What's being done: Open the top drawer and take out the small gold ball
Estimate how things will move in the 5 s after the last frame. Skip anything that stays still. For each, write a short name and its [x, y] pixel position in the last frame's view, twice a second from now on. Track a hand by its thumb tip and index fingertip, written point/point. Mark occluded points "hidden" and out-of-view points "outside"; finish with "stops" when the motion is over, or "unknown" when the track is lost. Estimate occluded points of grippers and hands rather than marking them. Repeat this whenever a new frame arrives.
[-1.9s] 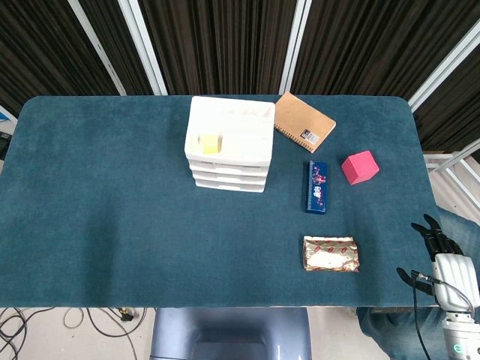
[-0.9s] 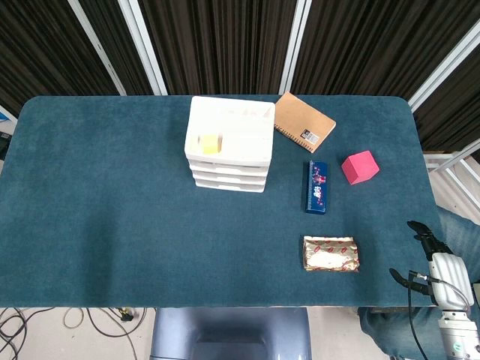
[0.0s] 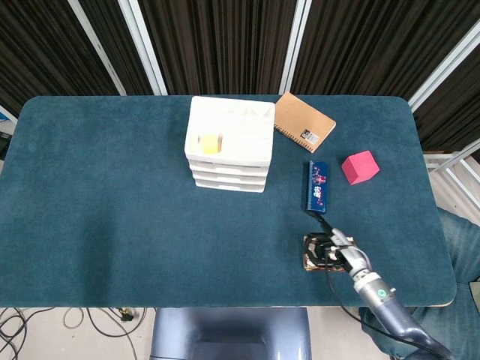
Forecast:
silver and black robot hand: [307, 254]/[307, 211] [265, 236]/[263, 198] [245, 223]/[246, 186] [233, 213]/[234, 177] [227, 207]/[228, 172] [222, 204]/[224, 170] [219, 202]/[220, 168] [216, 200]/[217, 168] [213, 200]/[214, 168] stops

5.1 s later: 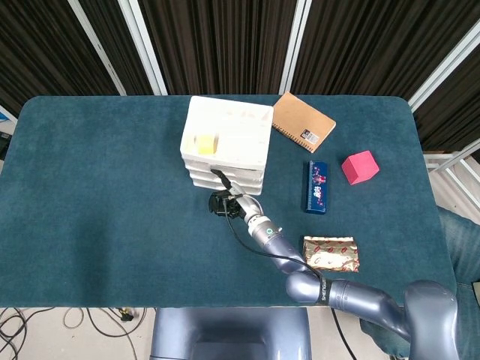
clear plastic top drawer: [226, 148] [225, 150] [224, 152] [224, 154] [222, 155] stops
silver and black robot hand: [210, 202]/[211, 170] [210, 204]/[210, 172] [209, 206]/[209, 175] [209, 208]/[208, 176] [207, 210]/[206, 178] [205, 213]/[204, 181] [206, 214]/[204, 182] [208, 214]/[205, 182] [209, 214]/[206, 183] [215, 217]/[211, 184] [229, 217]/[218, 185]

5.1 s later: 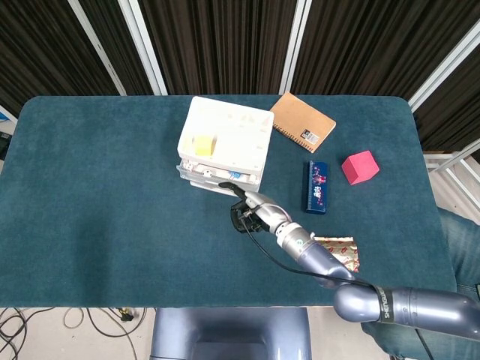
clear plastic top drawer: [222, 159] [222, 159] [222, 159] [221, 161] [220, 163] [220, 166] [219, 170] [217, 173] [217, 178] [216, 181] [216, 186]
small gold ball: hidden hidden hidden hidden hidden [211, 167] [211, 170] [210, 173] [209, 178] [209, 180] [209, 184]
silver and black robot hand: [233, 217]/[220, 185] [234, 211]/[218, 180] [231, 205]/[218, 176] [225, 207]/[213, 179] [220, 207]/[209, 181] [218, 210]/[205, 184] [218, 213]/[205, 188] [219, 216]/[205, 193] [219, 218]/[204, 196] [219, 220]/[203, 200] [220, 223]/[204, 204]

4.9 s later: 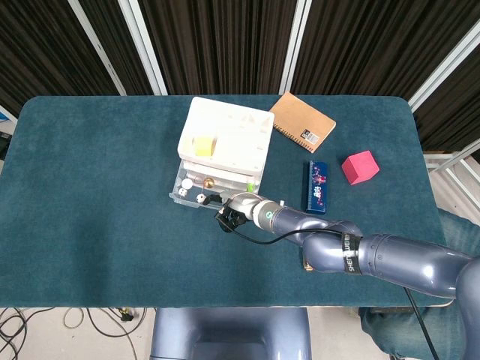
silver and black robot hand: [220, 223]/[204, 203] [221, 226]/[205, 207] [218, 220]/[203, 200] [219, 209]/[203, 175] [216, 204]/[199, 165] [211, 206]/[195, 173] [207, 201]/[195, 172] [208, 200]/[198, 174] [210, 199]/[202, 176] stops

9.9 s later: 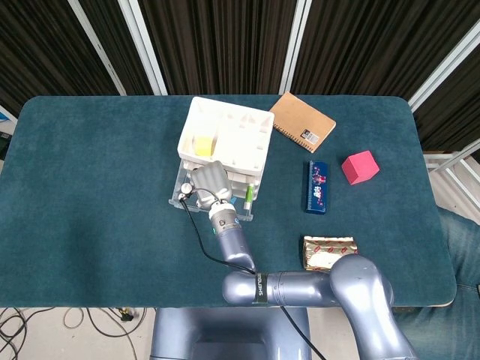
silver and black robot hand: [207, 192]/[204, 181] [207, 192]/[204, 182] [207, 192]/[204, 182] [207, 192]/[204, 182] [207, 192]/[204, 182] [207, 190]/[204, 180] [221, 184]/[218, 174] [264, 183]/[261, 173] [306, 199]/[303, 189] [315, 219]/[312, 210] [311, 225]/[308, 216]

